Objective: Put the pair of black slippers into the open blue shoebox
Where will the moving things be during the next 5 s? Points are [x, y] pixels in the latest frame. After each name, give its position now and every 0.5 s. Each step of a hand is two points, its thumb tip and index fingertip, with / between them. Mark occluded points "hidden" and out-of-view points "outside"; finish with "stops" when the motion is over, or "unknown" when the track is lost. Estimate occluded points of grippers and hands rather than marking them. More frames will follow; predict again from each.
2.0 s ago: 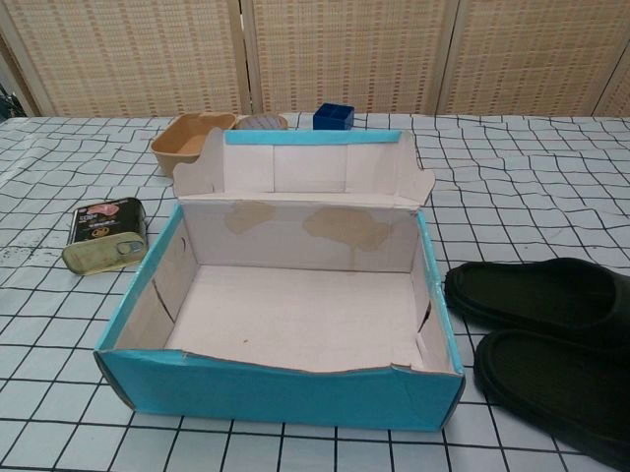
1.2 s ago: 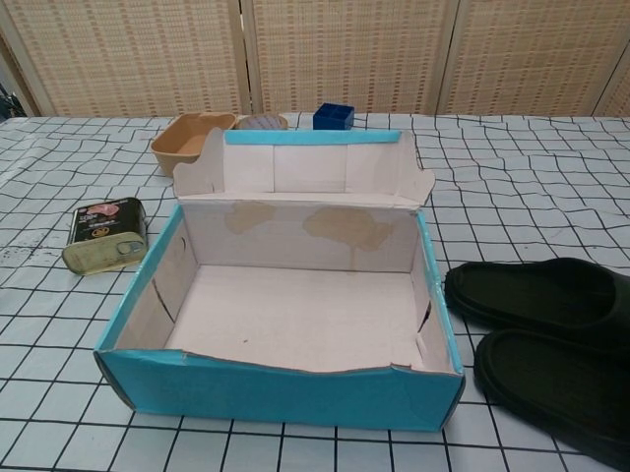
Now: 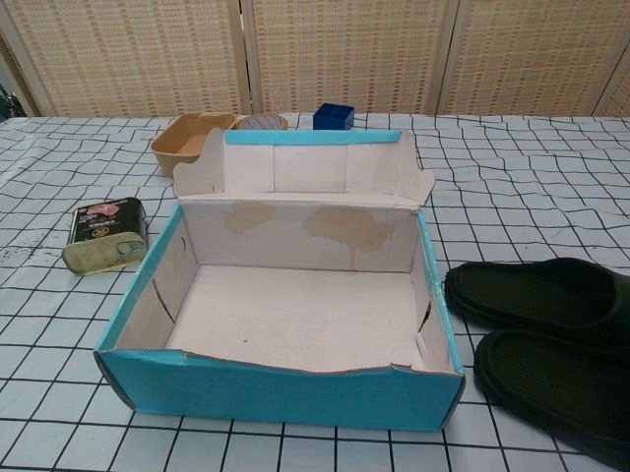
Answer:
black slipper: [569, 393] [568, 388] [568, 388] [568, 388] [569, 381] [567, 335] [551, 246] [453, 213] [297, 248] [233, 291] [270, 313]
right robot hand: outside outside outside outside outside outside outside [536, 258]/[490, 155] [353, 281]/[307, 188] [294, 320]/[243, 231] [333, 346]/[280, 262]

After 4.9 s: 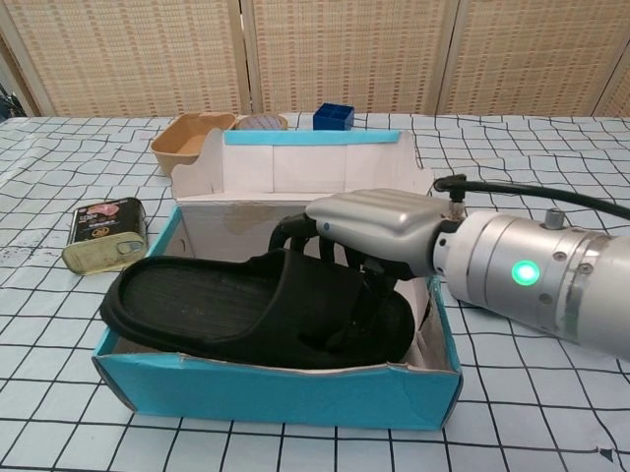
black slipper: [258, 310] [306, 320] [313, 312] [314, 315] stops
blue shoebox: [285, 291] [308, 290] [315, 281] stops
right robot hand: [323, 342]/[271, 258] [364, 356]/[307, 271] [373, 345]/[311, 260] [376, 328]/[315, 246] [395, 282]/[333, 183] [558, 238]/[500, 128] [628, 310]/[581, 185] [628, 329]/[587, 204] [628, 339]/[575, 220] [628, 349]/[575, 239] [628, 345]/[571, 256]

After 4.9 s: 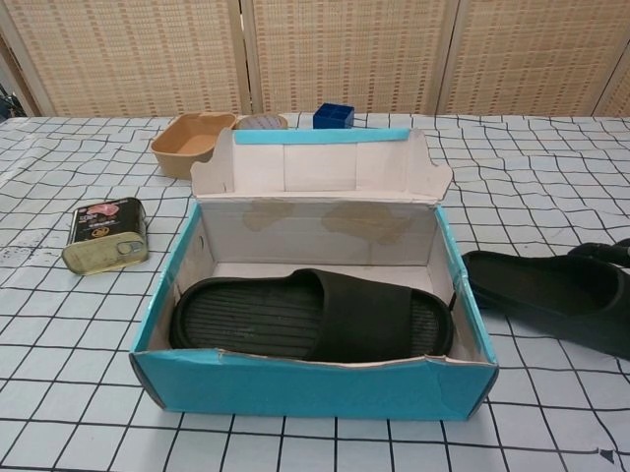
black slipper: [313, 319] [313, 319] [313, 319] [313, 319] [313, 319] [311, 322] [333, 325] [337, 331] [348, 334] [344, 348] [342, 351]
black slipper: [562, 299] [564, 281] [563, 226] [487, 148] [328, 155] [247, 198] [280, 227] [300, 239] [322, 245] [316, 252] [307, 250]
blue shoebox: [317, 284] [317, 284] [317, 284] [317, 284] [317, 284] [315, 285] [326, 286] [330, 282] [342, 263] [344, 274] [341, 296]
right robot hand: [628, 349]/[568, 259] [628, 329]/[584, 248] [628, 267]/[602, 190] [555, 184]/[524, 102] [390, 192]/[332, 108] [305, 231]/[242, 157] [333, 261]/[273, 192] [347, 275]/[292, 204] [363, 285]/[310, 214] [366, 298]/[310, 218] [367, 301]/[304, 201]

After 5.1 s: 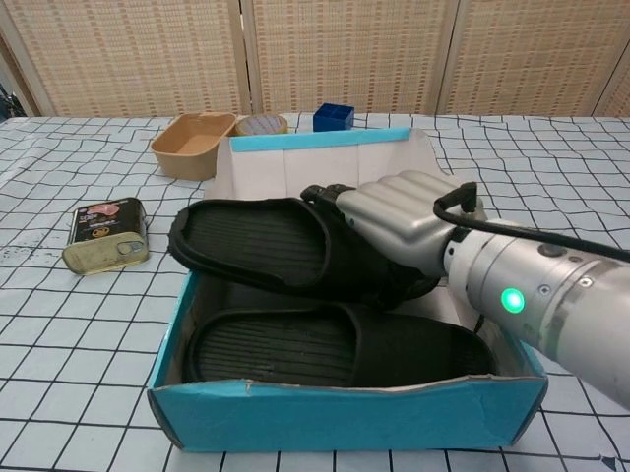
black slipper: [342, 351] [343, 348] [342, 351] [339, 353] [339, 353] [339, 352] [347, 352] [349, 351] [348, 351] [352, 351] [367, 360]
black slipper: [305, 249] [300, 215] [302, 228] [307, 246] [310, 246] [324, 248] [347, 247] [346, 248] [345, 249] [350, 259] [362, 276]
blue shoebox: [341, 301] [343, 301] [341, 303] [340, 303] [340, 302] [340, 299] [349, 296] [351, 298] [351, 299] [355, 295] [371, 300]
right robot hand: [367, 301]/[302, 197] [370, 276]/[308, 151] [365, 276]/[307, 150] [340, 255]/[300, 157] [290, 244]/[287, 210] [281, 268]/[271, 244] [288, 297]/[289, 282] [264, 278]/[270, 266] [266, 194]/[272, 184] [276, 203]/[283, 194] [286, 235]/[293, 227]

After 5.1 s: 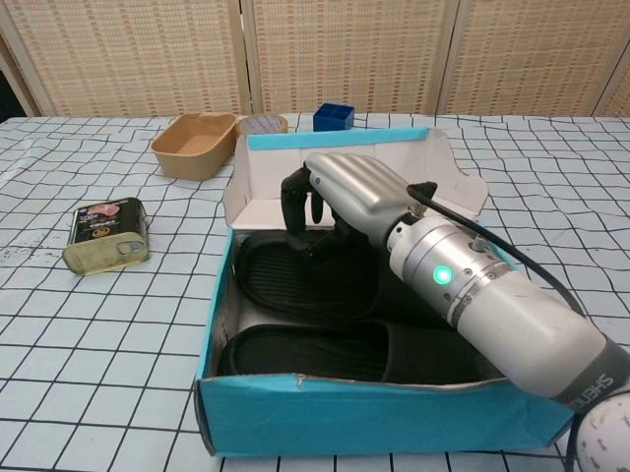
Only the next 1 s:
black slipper: [370, 362] [392, 352] [388, 369]
black slipper: [364, 279] [382, 283] [384, 283]
blue shoebox: [375, 302] [396, 298] [399, 309]
right robot hand: [288, 241]/[295, 233] [311, 237]/[318, 230] [371, 178]/[376, 170]

